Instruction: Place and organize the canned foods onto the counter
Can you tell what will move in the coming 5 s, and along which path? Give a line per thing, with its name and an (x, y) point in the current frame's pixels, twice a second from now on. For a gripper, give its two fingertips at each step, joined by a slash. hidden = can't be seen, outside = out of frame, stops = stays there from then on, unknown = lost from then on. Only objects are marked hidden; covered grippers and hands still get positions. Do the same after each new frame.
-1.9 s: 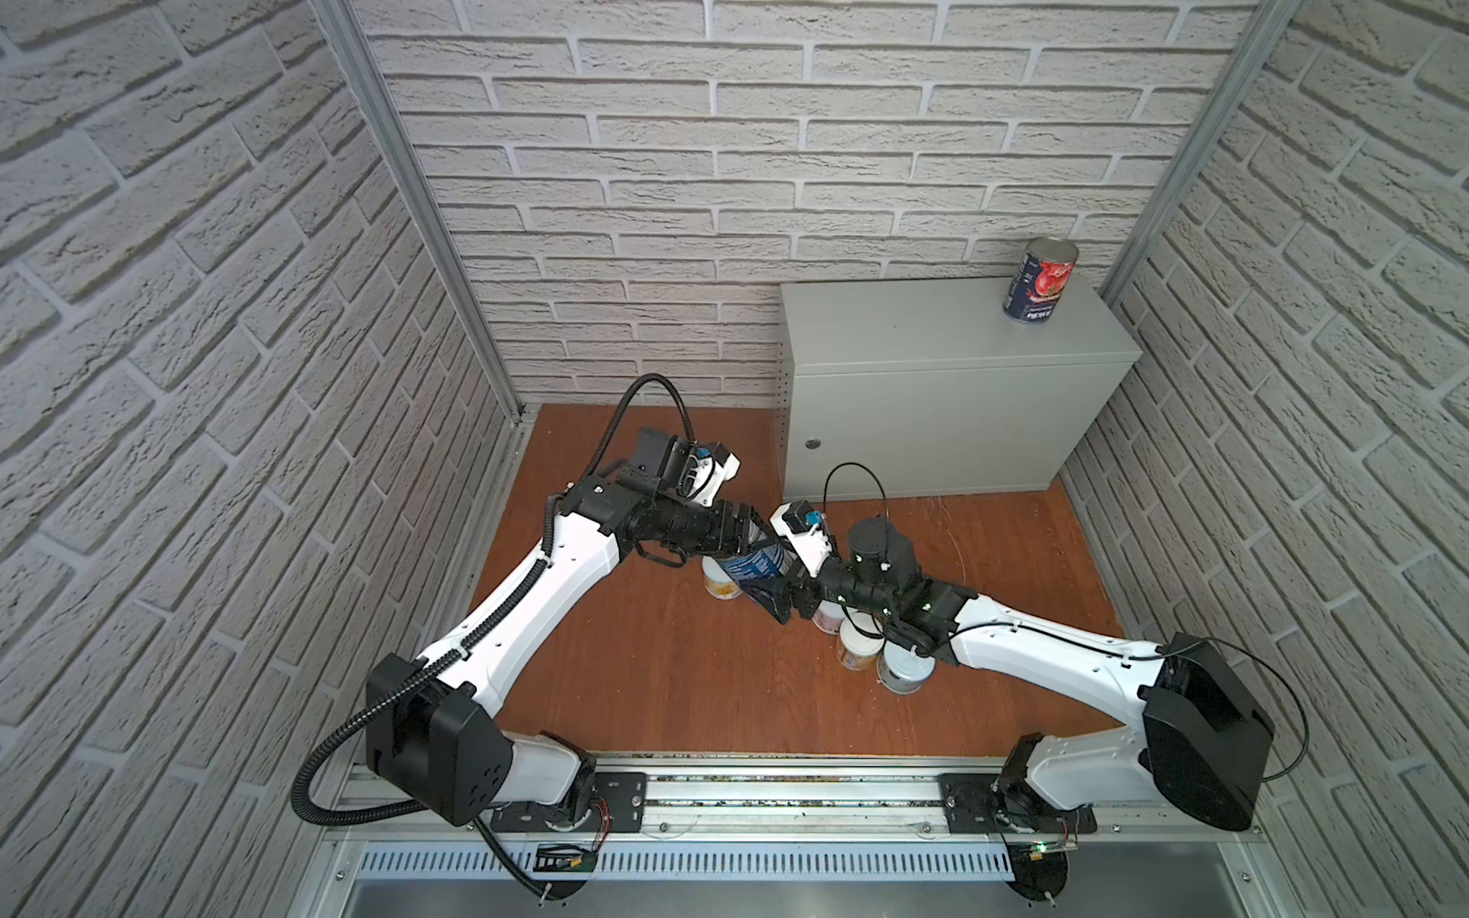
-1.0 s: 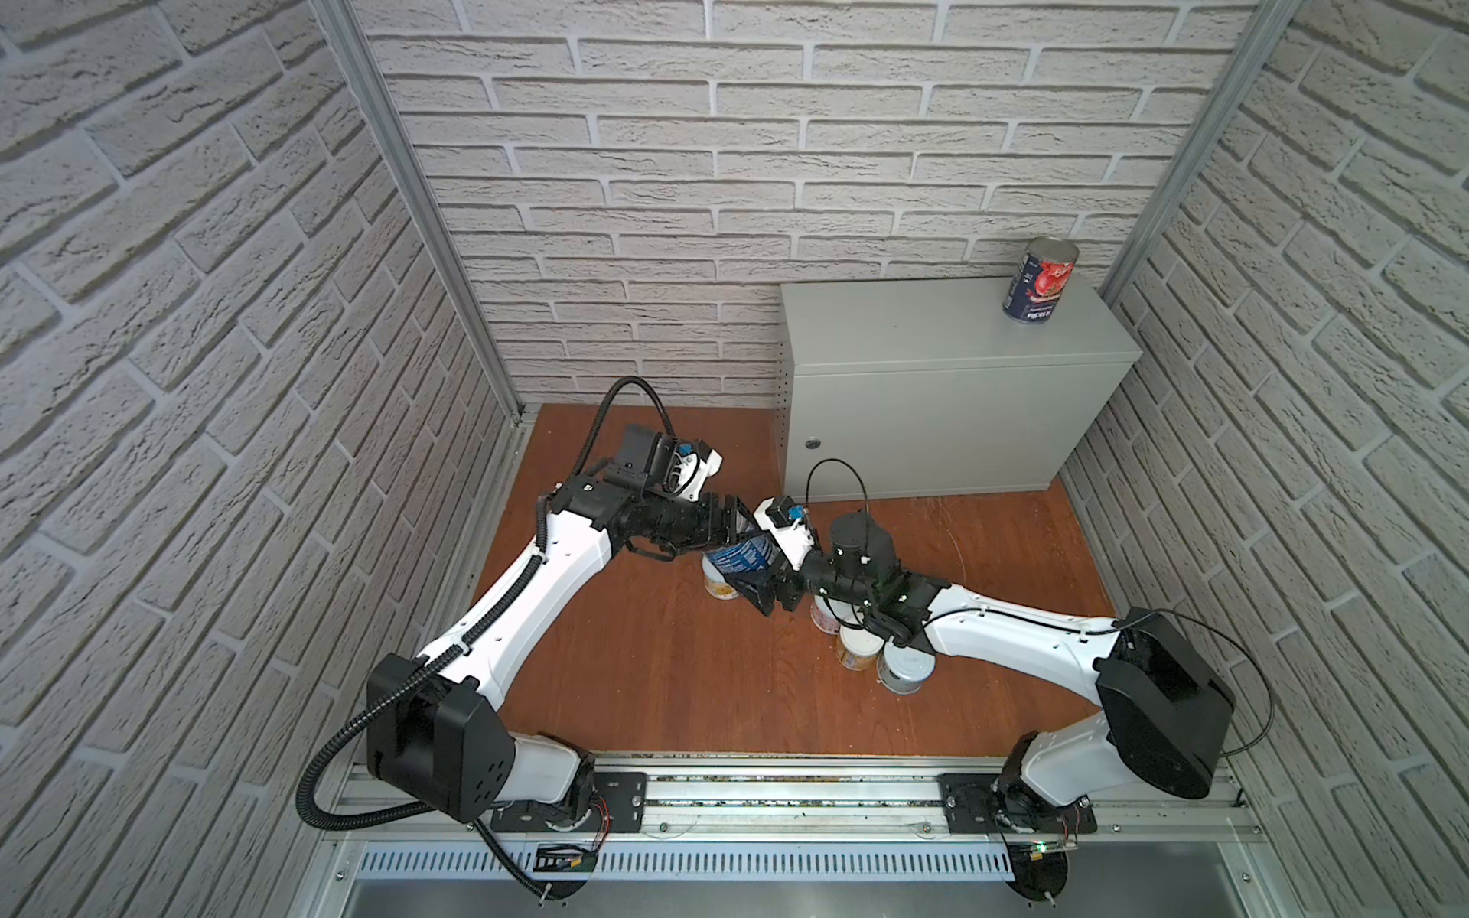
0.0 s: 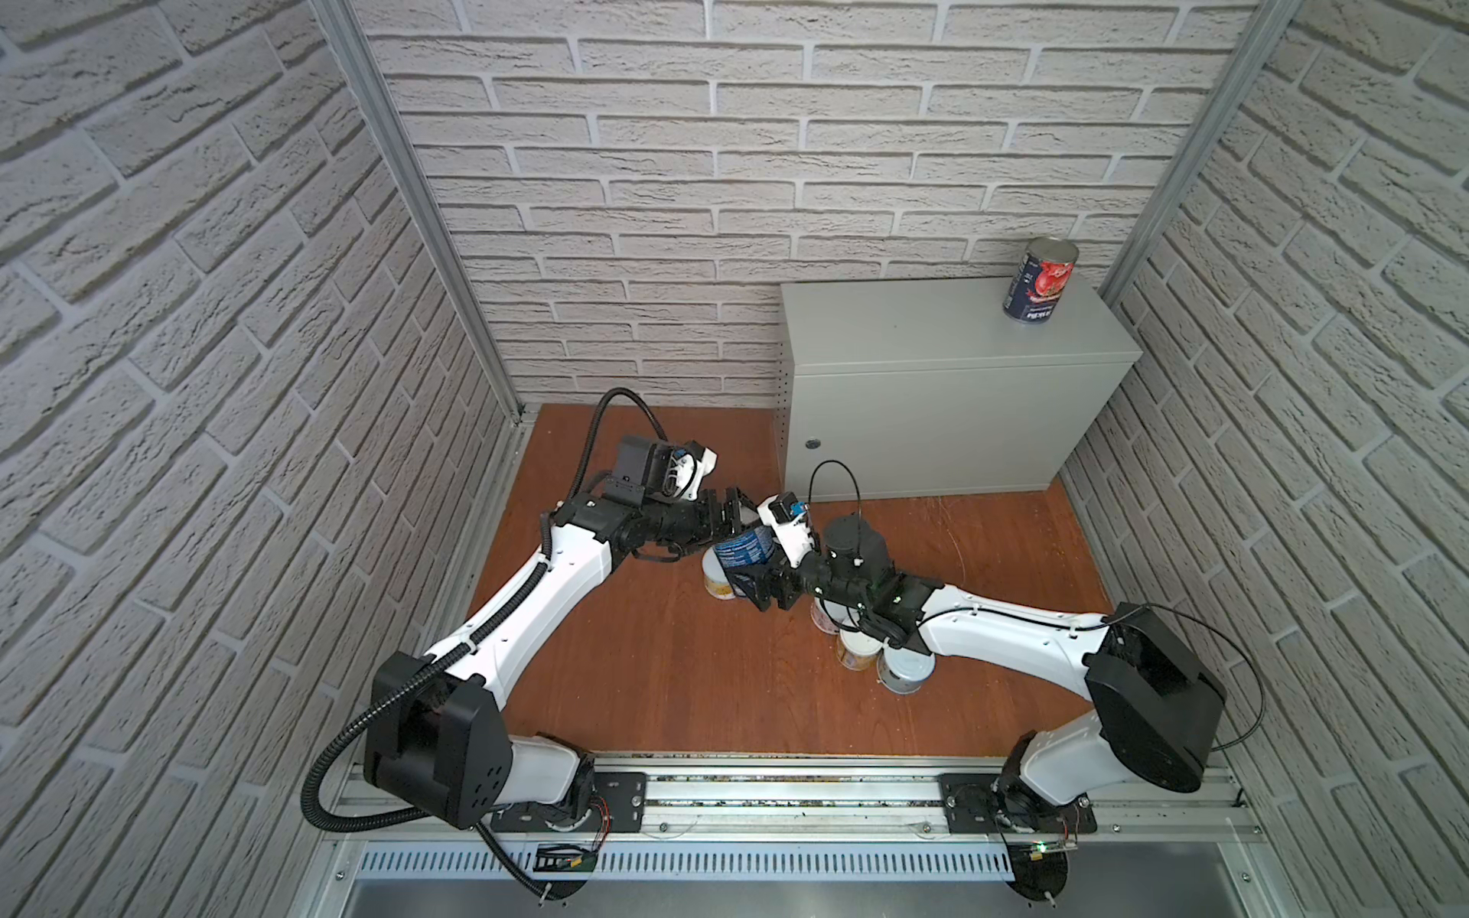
tall blue-label can: (746, 555) (755, 551) (771, 546) (830, 504) (897, 441) (938, 388) (960, 354) (983, 327) (984, 308) stops
left gripper: (748, 535)/(755, 503) (741, 535)/(757, 505) (723, 539)/(737, 519) (716, 549)/(732, 529) (717, 556)/(733, 537) (718, 558)/(734, 539) (717, 558)/(733, 539) (713, 558)/(727, 539) (702, 558)/(718, 537) stops
right gripper: (728, 576)/(762, 555) (739, 576)/(771, 555) (755, 571)/(787, 553) (814, 537)/(850, 522) (875, 472)/(916, 463) (913, 414)/(955, 408) (934, 378)/(976, 371) (955, 347)/(997, 342) (959, 323)/(1000, 319) stops

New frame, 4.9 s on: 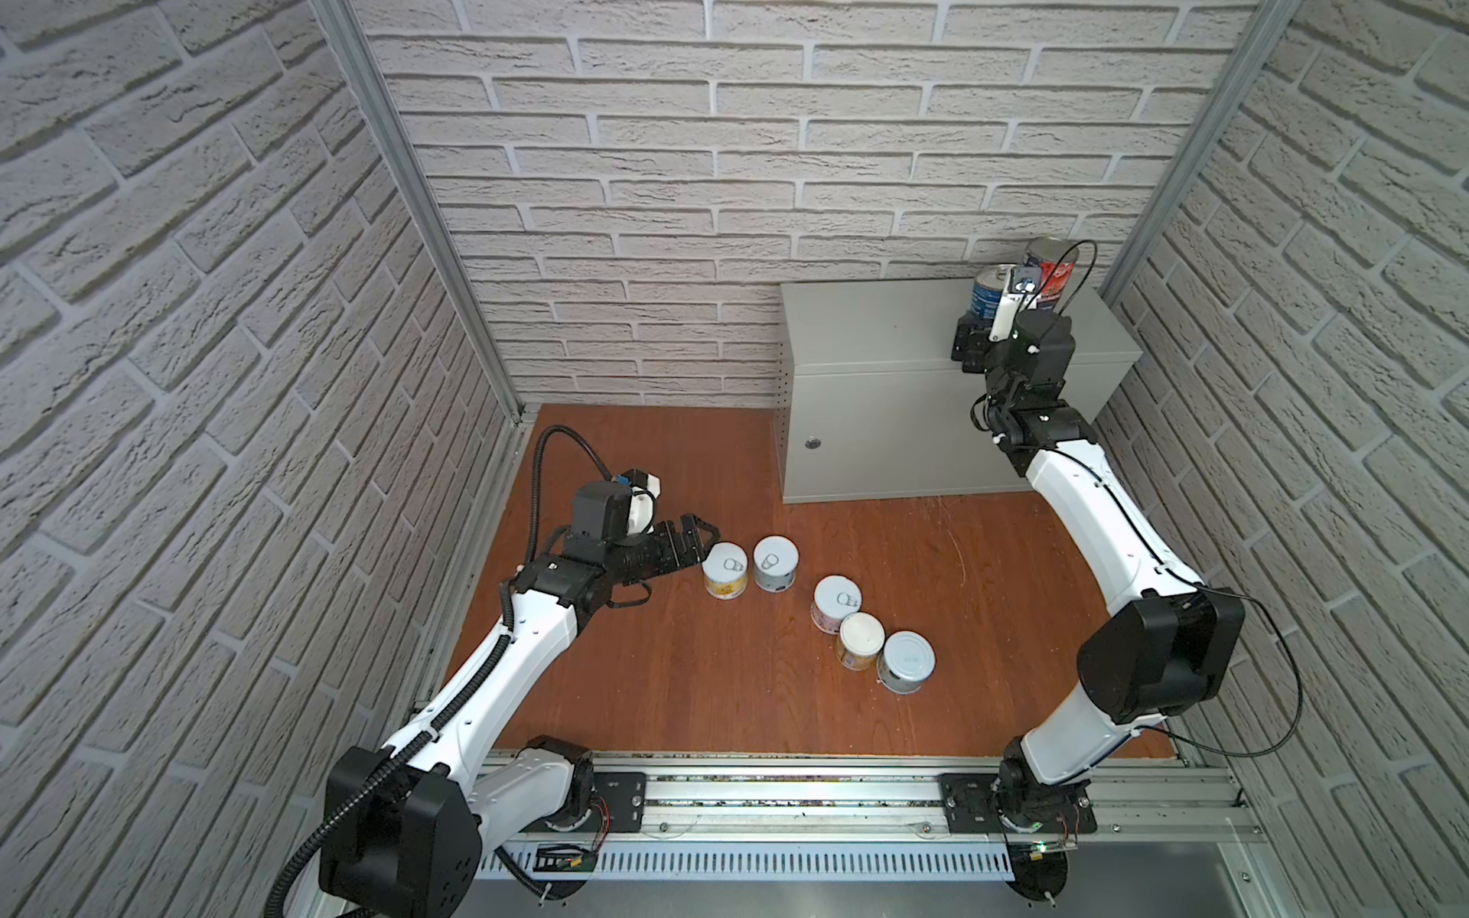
tall blue-label can: (989, 303) (1006, 300) (1018, 298) stops
right gripper: (962, 321)/(1003, 314) (975, 316)/(1019, 311) (984, 312)/(1032, 310) (987, 310)/(1035, 310) (984, 308)/(1034, 310) (986, 312)/(1036, 314) (992, 312)/(1039, 315) (993, 308)/(1040, 312) (990, 304)/(1040, 307) (1005, 322)/(1052, 323) (1009, 366)/(1049, 369)

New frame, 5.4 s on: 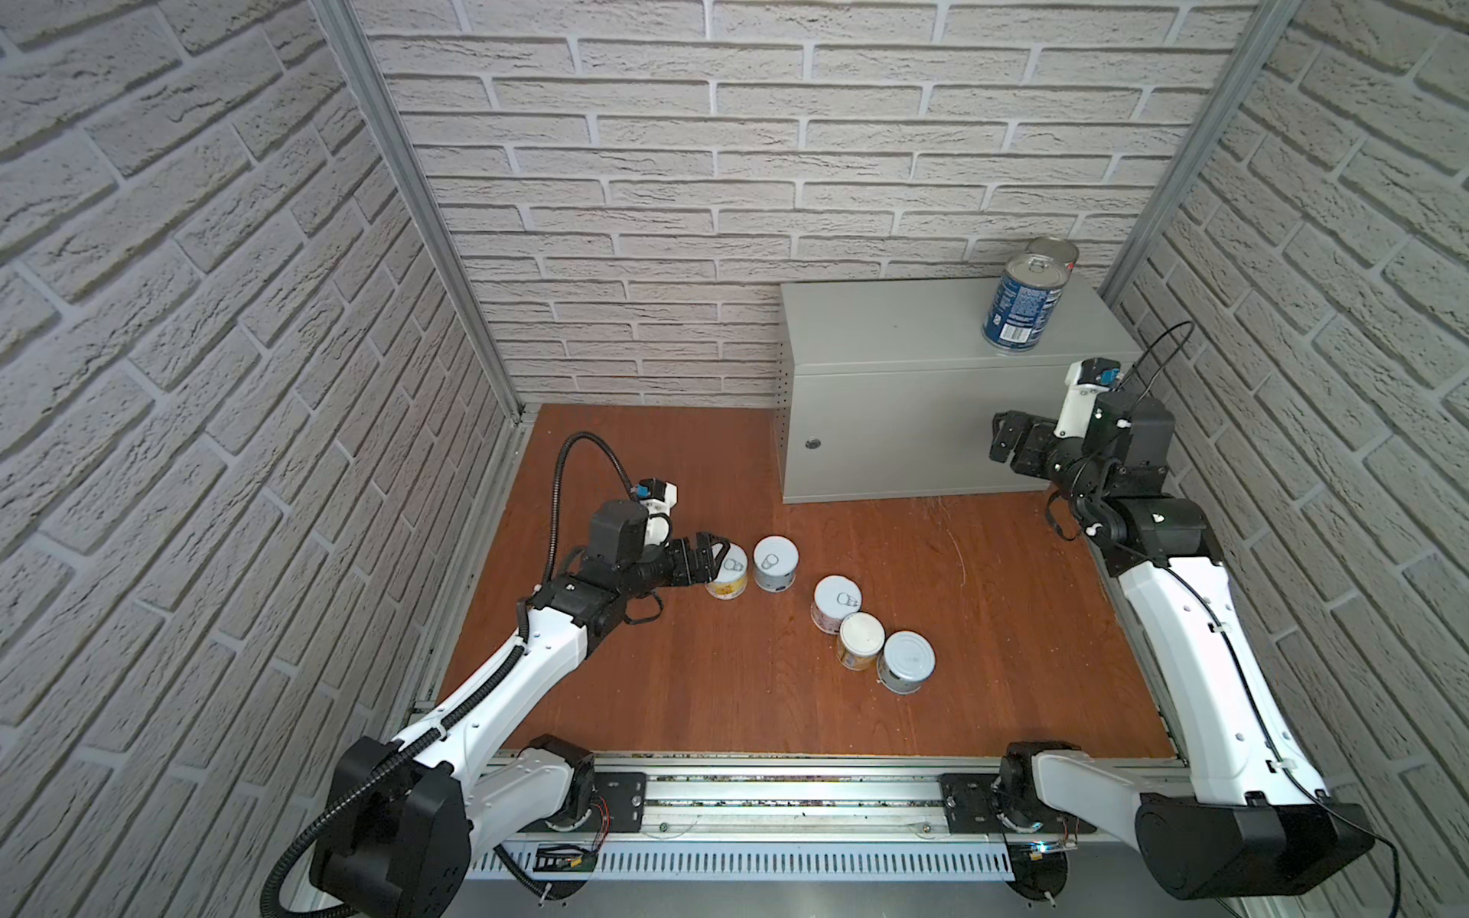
left gripper: (721, 567)/(732, 544) (730, 592)/(741, 565) stops
right gripper: (994, 425)/(1024, 422) (948, 530)/(966, 516) (920, 604)/(934, 582) (899, 643)/(911, 615) (889, 651)/(913, 629) (885, 653)/(919, 637) (883, 655)/(920, 640) (881, 656)/(920, 643) (878, 660)/(922, 648) stops

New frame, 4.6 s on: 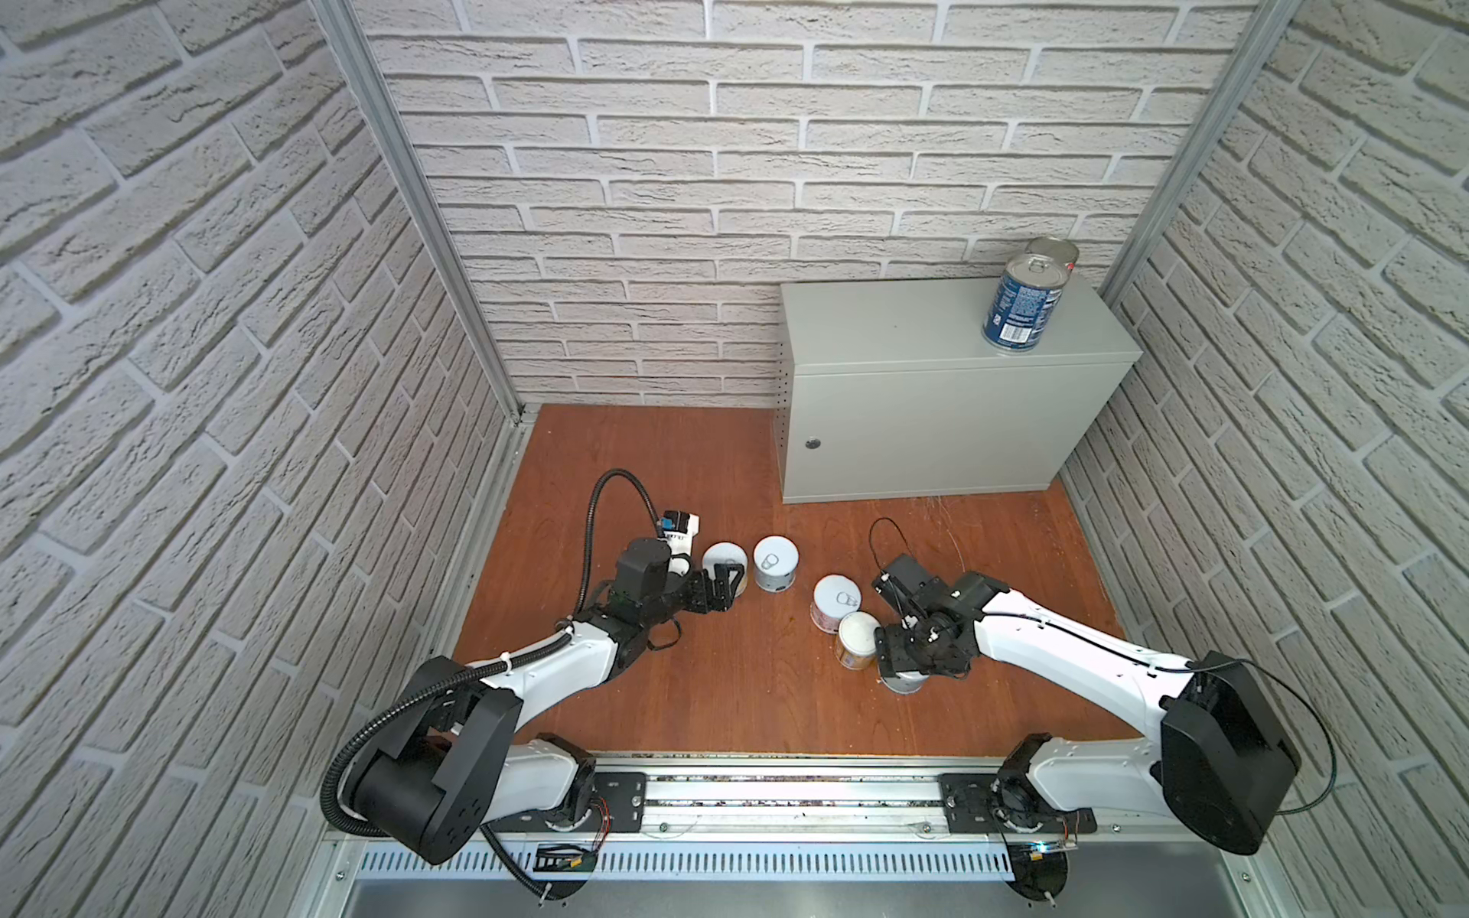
short pale teal can: (904, 663) (909, 661) (909, 657) (911, 651) (913, 635) (914, 611) (906, 590) (879, 581) (851, 582) (826, 598) (811, 607)
left gripper: (734, 597)/(744, 569) (737, 599)/(744, 569) (737, 601)/(746, 571) (737, 601)/(746, 571) (737, 601)/(746, 571) (737, 603)/(746, 571) (744, 607)/(755, 578) (770, 622)/(787, 598) (790, 640)/(812, 620) (794, 650)/(820, 630) (792, 652)/(822, 629)
right gripper: (879, 663)/(927, 654) (884, 659)/(932, 654) (884, 655)/(934, 650) (884, 649)/(934, 644) (886, 634)/(936, 628) (889, 614)/(935, 605) (883, 595)/(926, 581) (858, 586)/(895, 569) (833, 582)/(866, 565) (812, 594)/(844, 578) (797, 604)/(827, 584)

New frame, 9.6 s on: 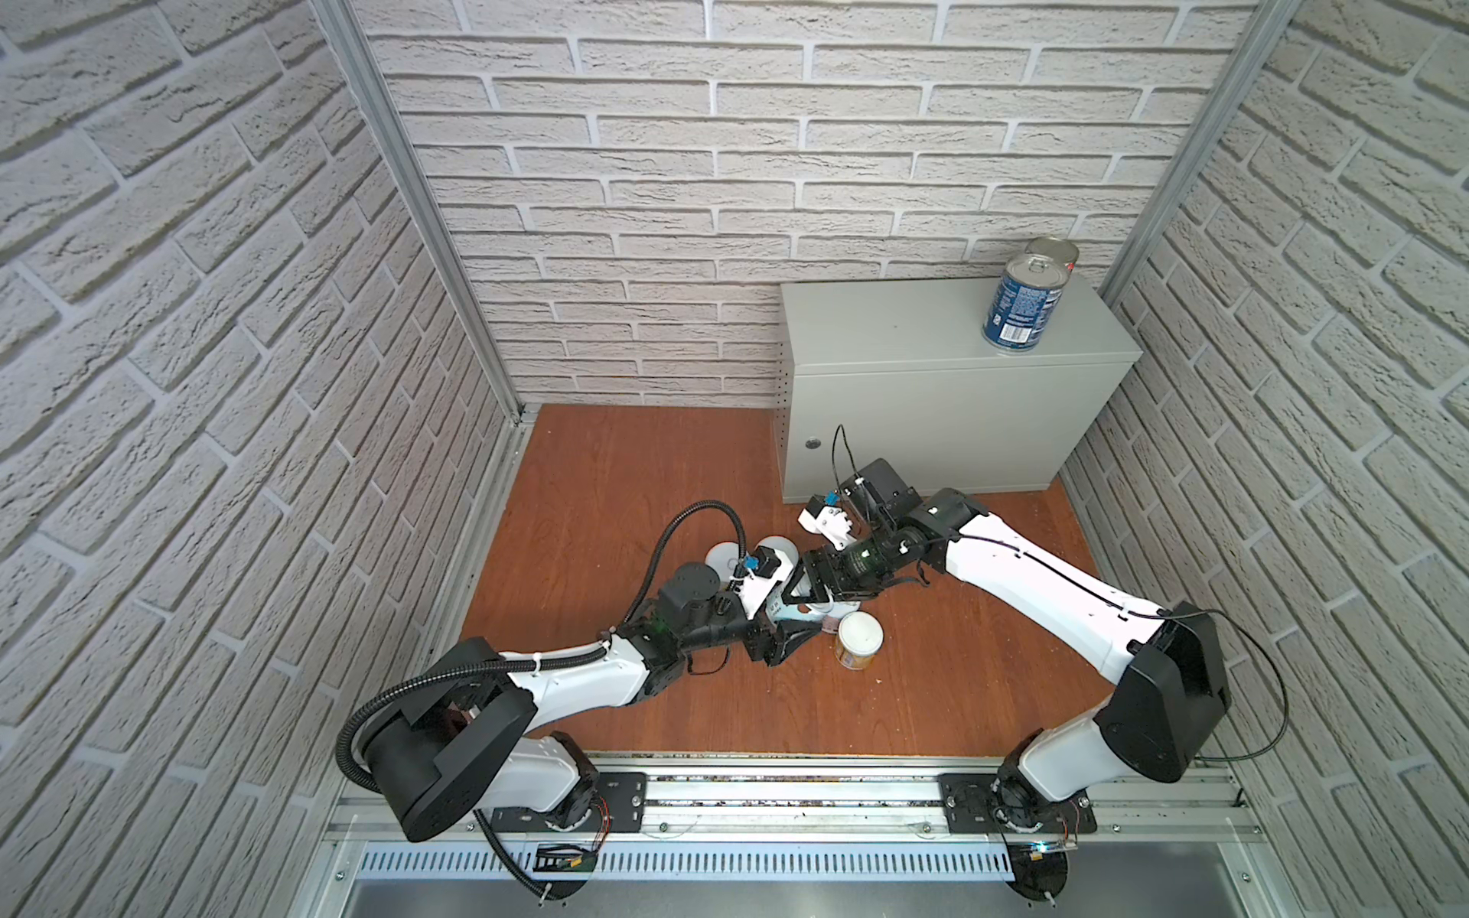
short pale teal can: (794, 606) (795, 605) (796, 604) (796, 604) (796, 603) (790, 600) (787, 594) (792, 583) (821, 530) (858, 468) (856, 390)
left gripper: (794, 647)/(822, 624) (794, 646)/(822, 623) (794, 646)/(822, 621) (794, 644)/(822, 620) (794, 642)/(823, 618) (791, 639)/(818, 613) (789, 635)/(814, 607) (792, 627)/(817, 599) (820, 576)/(847, 550) (856, 515)/(883, 490) (855, 438)/(883, 412)
right gripper: (783, 599)/(813, 581) (783, 597)/(813, 580) (783, 596)/(813, 579) (783, 594)/(813, 578) (783, 594)/(813, 577) (787, 596)/(813, 575) (811, 606)/(823, 580) (854, 622)/(842, 597) (869, 617)/(862, 585) (877, 618)/(873, 582) (883, 623)/(878, 586)

